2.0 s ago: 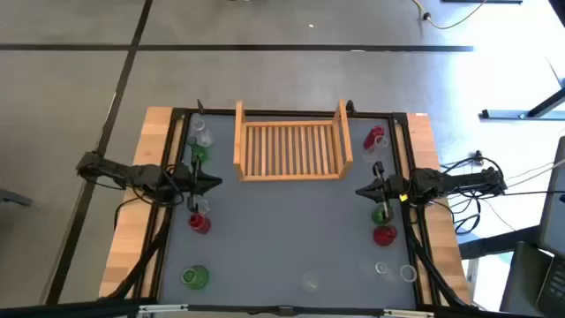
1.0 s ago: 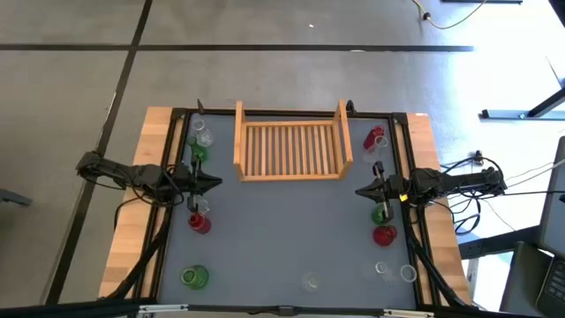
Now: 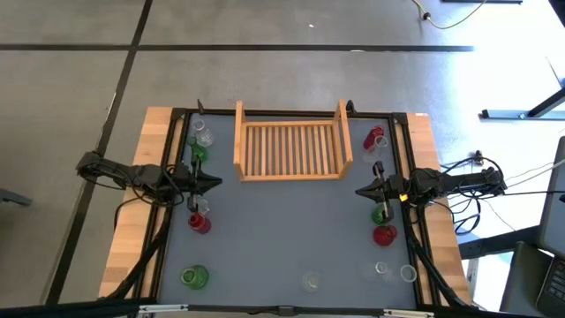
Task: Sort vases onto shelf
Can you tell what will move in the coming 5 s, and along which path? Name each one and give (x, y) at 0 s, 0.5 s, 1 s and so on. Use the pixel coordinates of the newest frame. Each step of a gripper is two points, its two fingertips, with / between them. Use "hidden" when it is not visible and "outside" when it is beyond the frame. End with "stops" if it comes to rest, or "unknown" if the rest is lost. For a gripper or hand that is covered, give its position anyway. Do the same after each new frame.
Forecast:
robot's left gripper: (222, 181)/(222, 182) (222, 181)/(222, 182) (219, 175)/(219, 177) (216, 163)/(216, 164) (223, 171)/(223, 172) (229, 168)/(229, 170) (249, 188)/(249, 190) (255, 205)/(255, 207) (254, 207)/(253, 209) (253, 207)/(252, 209) (255, 195)/(254, 200)
robot's right gripper: (356, 192)/(356, 192) (356, 192)/(356, 192) (356, 191)/(356, 191) (360, 177)/(360, 177) (346, 178)/(346, 178) (337, 185)/(337, 185) (332, 207)/(332, 207) (322, 230)/(321, 229) (330, 230)/(328, 218) (360, 211)/(365, 200) (378, 207)/(385, 198)

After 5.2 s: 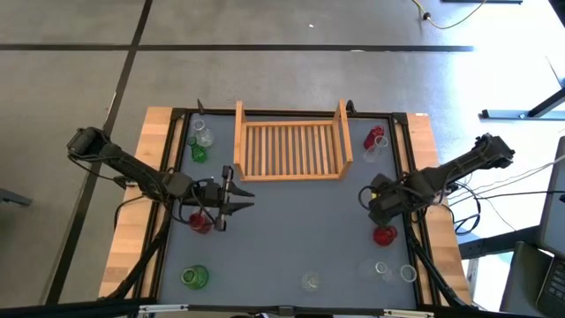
round green glass vase: hidden hidden hidden hidden hidden (360, 225) (358, 226) (354, 226) (347, 224) (339, 222) (330, 204)
robot's right gripper: (379, 207)/(387, 198) (381, 212)/(389, 204) (383, 214)/(390, 206) (384, 215)/(391, 208) (379, 209)/(381, 206) (364, 212)/(364, 211) (359, 227)/(363, 215) (359, 228)/(363, 216) (353, 223)/(354, 220) (343, 223)/(343, 219) (331, 210)/(331, 205)

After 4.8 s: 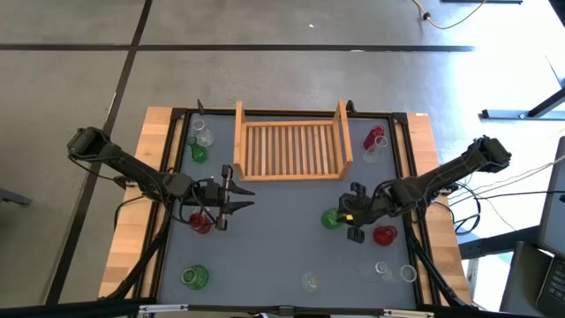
round green glass vase: (333, 219) (326, 187) (320, 155) (320, 135) stops
robot's left gripper: (255, 195)/(254, 202) (255, 195)/(254, 202) (255, 195)/(254, 202) (257, 186)/(257, 193) (259, 186)/(258, 193) (259, 185)/(258, 192) (259, 185)/(258, 191) (259, 185)/(258, 192) (259, 185)/(258, 191) (258, 179)/(258, 190) (241, 152)/(246, 166)
robot's right gripper: (337, 218)/(337, 214) (325, 188)/(326, 184) (324, 155)/(325, 151) (321, 135)/(322, 131) (322, 136)/(322, 132) (322, 136)/(321, 132) (323, 134)/(323, 130) (324, 134)/(324, 124) (311, 138)/(311, 127) (303, 179)/(300, 168) (317, 196)/(315, 184)

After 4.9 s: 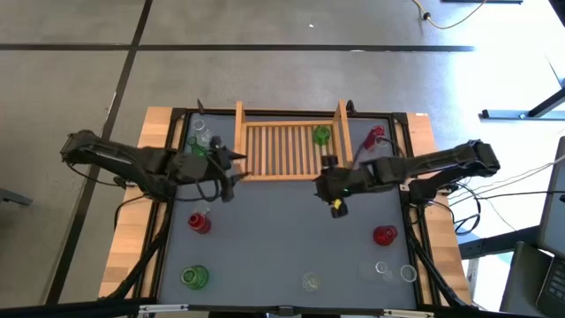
tapered green glass vase: (198, 151) (198, 151) (198, 151) (198, 151) (198, 151) (198, 151) (198, 151) (199, 153) (202, 157) (216, 172) (234, 196)
robot's left gripper: (247, 157)/(251, 171) (206, 138)/(215, 147) (193, 130)/(204, 137) (187, 131)/(197, 138) (188, 137)/(198, 144) (187, 138)/(197, 144) (190, 138)/(200, 144) (193, 141)/(199, 145) (195, 141)/(202, 146) (208, 156)/(213, 163) (223, 182)/(227, 190)

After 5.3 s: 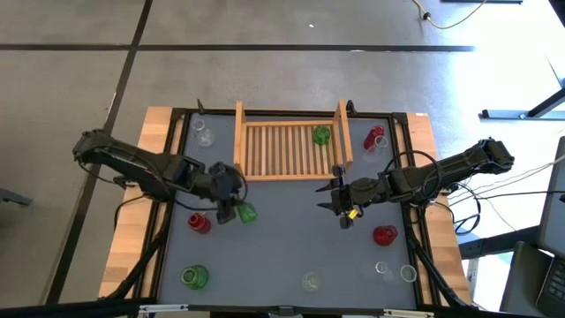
tapered green glass vase: (245, 211) (267, 214) (283, 216) stops
robot's left gripper: (240, 193)/(242, 202) (268, 199)/(268, 209) (289, 202)/(289, 211) (290, 204)/(290, 214) (289, 203)/(290, 215) (283, 198)/(283, 213) (257, 189)/(259, 204) stops
robot's right gripper: (317, 204)/(316, 192) (320, 205)/(320, 193) (320, 204)/(320, 192) (320, 204)/(320, 192) (320, 204)/(320, 192) (319, 204)/(319, 192) (315, 205)/(314, 193) (305, 206)/(304, 194) (289, 217)/(288, 200) (278, 215)/(278, 194) (280, 212)/(281, 193)

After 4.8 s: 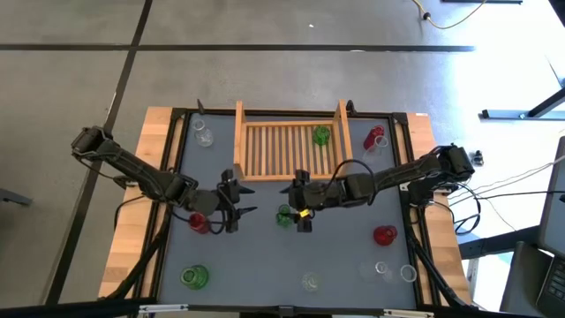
tapered green glass vase: (283, 216) (283, 216) (284, 216) (288, 214) (303, 198) (319, 162) (321, 150) stops
robot's right gripper: (281, 213)/(281, 194) (278, 212)/(280, 194) (280, 217)/(280, 200) (284, 211)/(283, 204) (299, 199)/(299, 191) (317, 155)/(318, 148) (319, 141)/(320, 135) (319, 141)/(321, 135) (320, 138)/(322, 132) (320, 139)/(323, 129) (312, 138)/(316, 125)

